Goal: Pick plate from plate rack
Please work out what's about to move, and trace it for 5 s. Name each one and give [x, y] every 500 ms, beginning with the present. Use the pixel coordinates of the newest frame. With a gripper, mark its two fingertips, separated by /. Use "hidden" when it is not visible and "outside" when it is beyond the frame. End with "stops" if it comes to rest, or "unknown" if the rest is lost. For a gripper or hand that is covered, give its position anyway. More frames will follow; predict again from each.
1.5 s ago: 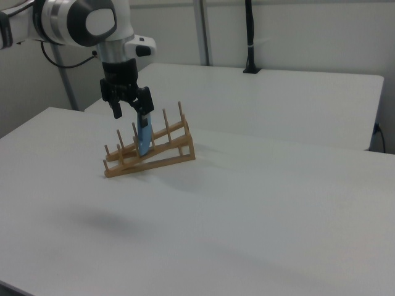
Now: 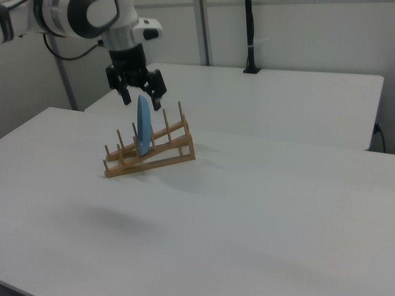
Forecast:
blue plate: [144, 125] [144, 125] [144, 125] [144, 125] [144, 125] [144, 123] [143, 121] [144, 101] [160, 101] [189, 122] [218, 144]
gripper: [158, 108]/[130, 103] [152, 77]/[126, 84] [153, 87]/[134, 98] [151, 92]/[138, 101] [155, 100]/[145, 108] [150, 104]/[148, 105] [148, 102]/[147, 103] [146, 85]/[145, 86] [155, 58]/[153, 58] [186, 76]/[185, 75] [234, 143]/[233, 142]

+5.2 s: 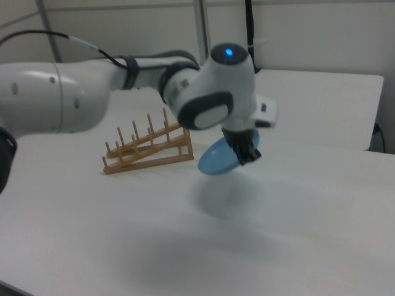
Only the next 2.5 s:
blue plate: [228, 152] [230, 169] [232, 187] stops
gripper: [244, 164]/[243, 163] [245, 198]/[244, 196] [258, 210]/[247, 199] [253, 182]/[231, 164] [190, 141]/[167, 131] [158, 129]/[133, 122]

